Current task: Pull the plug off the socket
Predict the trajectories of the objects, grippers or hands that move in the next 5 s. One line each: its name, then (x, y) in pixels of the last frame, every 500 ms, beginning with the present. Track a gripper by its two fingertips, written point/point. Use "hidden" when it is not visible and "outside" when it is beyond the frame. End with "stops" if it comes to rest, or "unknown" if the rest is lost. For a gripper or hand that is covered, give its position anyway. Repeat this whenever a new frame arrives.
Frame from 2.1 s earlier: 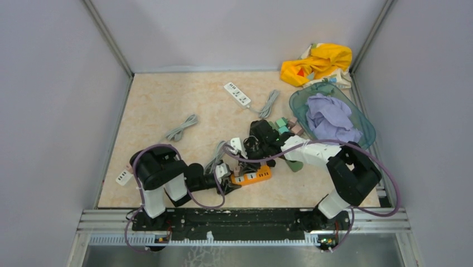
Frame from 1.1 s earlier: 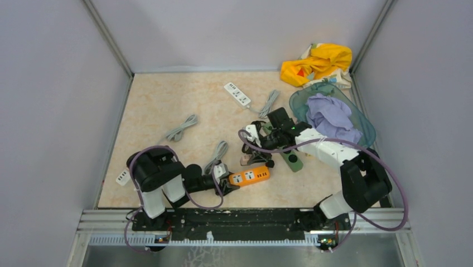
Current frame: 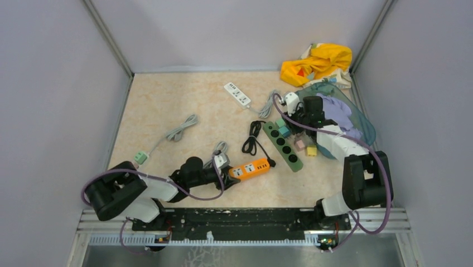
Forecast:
orange power strip: (249, 169) (248, 157) (235, 137) (211, 110) hidden hidden hidden (194, 98) stops
robot's left gripper: (236, 171)/(241, 180) (234, 161)/(241, 169) (221, 144)/(229, 149) (202, 121)/(212, 119) (203, 103)/(212, 98) (203, 109)/(218, 99) (192, 112)/(209, 103) (175, 147)/(192, 137) (159, 146)/(170, 129) (160, 142)/(169, 124) (161, 146)/(170, 129)
robot's right gripper: (288, 126)/(293, 121) (286, 124)/(294, 117) (283, 118)/(292, 110) (282, 118)/(291, 110) (282, 117)/(290, 109) (281, 117)/(289, 110) (280, 118)/(288, 110) (277, 120)/(284, 111) stops

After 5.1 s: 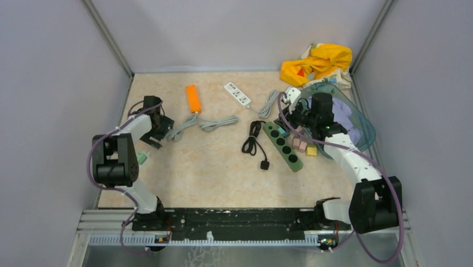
white power strip: (134, 170) hidden hidden hidden hidden hidden hidden hidden hidden (216, 160) (216, 160)
green plug: (142, 159) hidden hidden hidden hidden hidden hidden hidden hidden hidden (226, 159)
robot's left gripper: (161, 145)/(170, 129) (167, 143)/(169, 140) (186, 156)/(186, 156) (209, 158)/(209, 158) (225, 165)/(225, 165) (246, 169)/(247, 169) (257, 169)/(269, 166) (254, 161)/(264, 166) (239, 154)/(249, 163) (221, 152)/(237, 161) (202, 125)/(222, 134)
robot's right gripper: (275, 120)/(282, 111) (275, 122)/(282, 113) (275, 122)/(282, 113) (275, 122)/(282, 113) (275, 122)/(282, 113) (275, 122)/(282, 113) (275, 122)/(282, 113) (273, 125)/(279, 116) (271, 130)/(276, 119) (269, 133)/(274, 120) (263, 139)/(267, 124)

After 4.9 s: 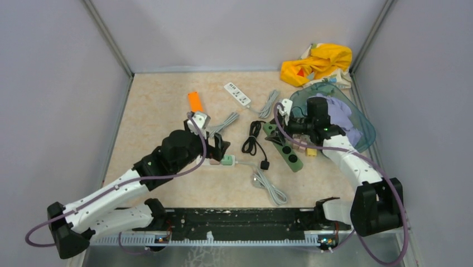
white power strip: (216, 160) (216, 160) (216, 160) (216, 160) (216, 160) (216, 162) (222, 168) (231, 172) (238, 173) stops
green plug: (226, 159) (226, 159) (226, 159) (226, 159) (226, 159) hidden (233, 164) (239, 167) hidden hidden hidden
pink plug: (214, 159) (214, 159) (214, 159) (214, 159) (214, 159) (215, 161) (221, 167) (232, 172) (239, 173) stops
robot's left gripper: (209, 133)/(229, 142) (190, 127)/(211, 137) (177, 127)/(199, 135) (166, 126)/(189, 130) (165, 126)/(188, 130) (165, 126)/(188, 130) (174, 130)/(195, 138) (203, 136)/(216, 150) (222, 165)/(229, 182) (226, 168)/(233, 187) (227, 174)/(233, 192)
robot's right gripper: (265, 138)/(269, 123) (257, 142)/(259, 126) (242, 158)/(241, 142) (236, 159)/(237, 142) (225, 166)/(227, 151) (225, 163)/(226, 158) (237, 167)/(236, 162) (248, 170)/(245, 165) (256, 170)/(252, 166) stops

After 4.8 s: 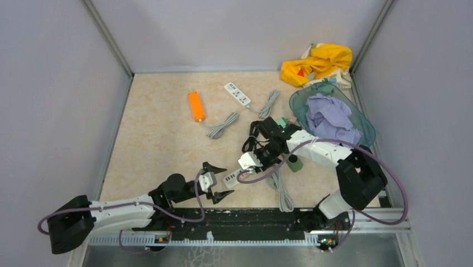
robot's left gripper: (227, 171)/(234, 190) (227, 174)/(234, 191) (232, 174)/(238, 186) stops

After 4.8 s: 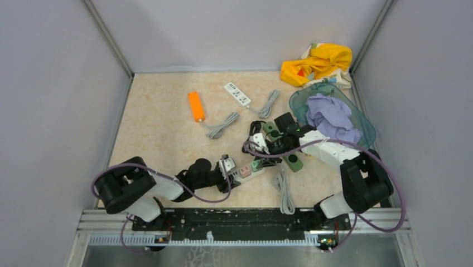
green plug: (256, 166) (255, 164) (255, 162) (254, 163) (254, 162) (254, 161) hidden hidden hidden (282, 123) (282, 123)
robot's right gripper: (256, 166)/(255, 161) (255, 164)/(253, 159) (254, 162)/(253, 157) (253, 163)/(252, 158) (256, 161)/(254, 156) (259, 147)/(260, 142) (281, 127)/(287, 121) (264, 148)/(267, 129) (249, 183)/(242, 166) (243, 176)/(241, 171) (243, 173)/(242, 168)

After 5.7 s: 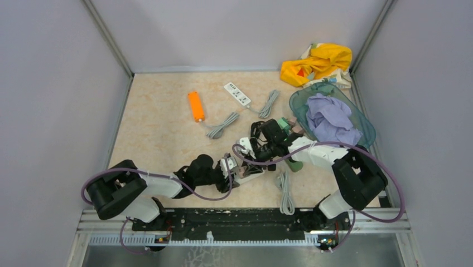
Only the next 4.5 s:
white power strip: (247, 174) (247, 175) (246, 174) (246, 173) (245, 173) (245, 173) (245, 173) (243, 172) (231, 162) (208, 147)
pink plug: (243, 170) (242, 169) (250, 152) (265, 134) (279, 118) hidden hidden (294, 132) stops
robot's left gripper: (235, 175)/(239, 185) (236, 176)/(240, 186) (235, 176)/(239, 185) (234, 176)/(239, 185) (234, 176)/(239, 185) (234, 176)/(239, 185) (233, 175)/(238, 184) (232, 175)/(237, 184) (224, 171)/(231, 178) (200, 159)/(210, 158)
robot's right gripper: (243, 173)/(242, 168) (238, 176)/(236, 171) (252, 156)/(252, 151) (271, 128)/(274, 124) (277, 119)/(281, 116) (284, 114)/(289, 112) (287, 118)/(292, 116) (285, 119)/(295, 115) (280, 117)/(290, 112) (278, 118)/(288, 113)

